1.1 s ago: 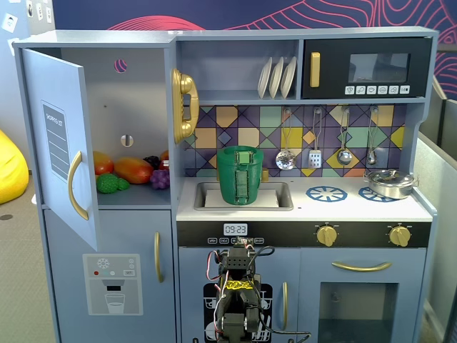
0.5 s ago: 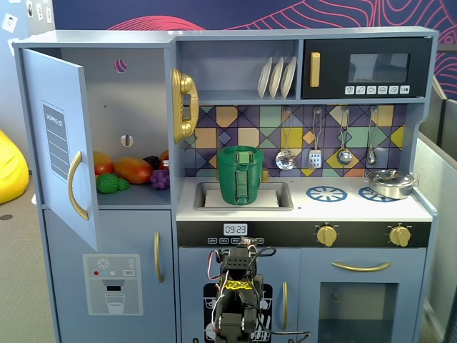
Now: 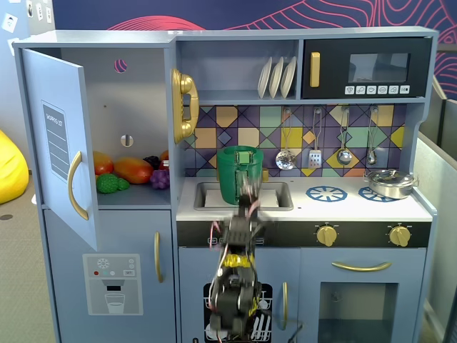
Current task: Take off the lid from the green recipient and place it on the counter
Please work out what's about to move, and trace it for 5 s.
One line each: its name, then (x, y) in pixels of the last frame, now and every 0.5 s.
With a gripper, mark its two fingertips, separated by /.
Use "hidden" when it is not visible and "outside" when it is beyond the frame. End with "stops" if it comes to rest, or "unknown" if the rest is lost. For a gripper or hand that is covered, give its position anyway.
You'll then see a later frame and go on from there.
green round lid: (240, 154) (240, 154) (240, 154) (240, 154) (240, 154) (241, 154) (265, 150) (306, 146) (327, 176) (330, 193) (326, 197)
black robot gripper: (239, 212)/(256, 212) (225, 164)/(256, 164) (226, 156)/(258, 157) (228, 155)/(260, 155) (232, 155)/(256, 155) (237, 156)/(250, 156) (259, 152)/(271, 153) (296, 147)/(306, 150) (316, 175)/(326, 178) (318, 188)/(331, 193) (312, 187)/(330, 194)

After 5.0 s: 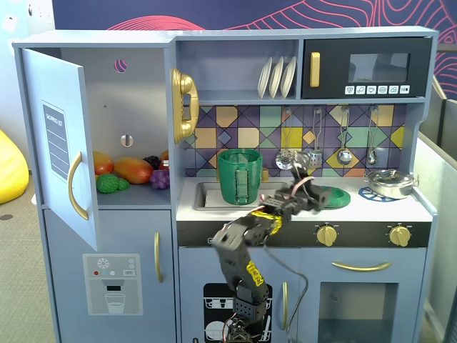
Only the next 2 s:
black robot gripper: (312, 187)/(330, 194) (265, 217)/(281, 224) (236, 257)/(243, 257) (237, 260)/(243, 260) (238, 261)/(243, 261)

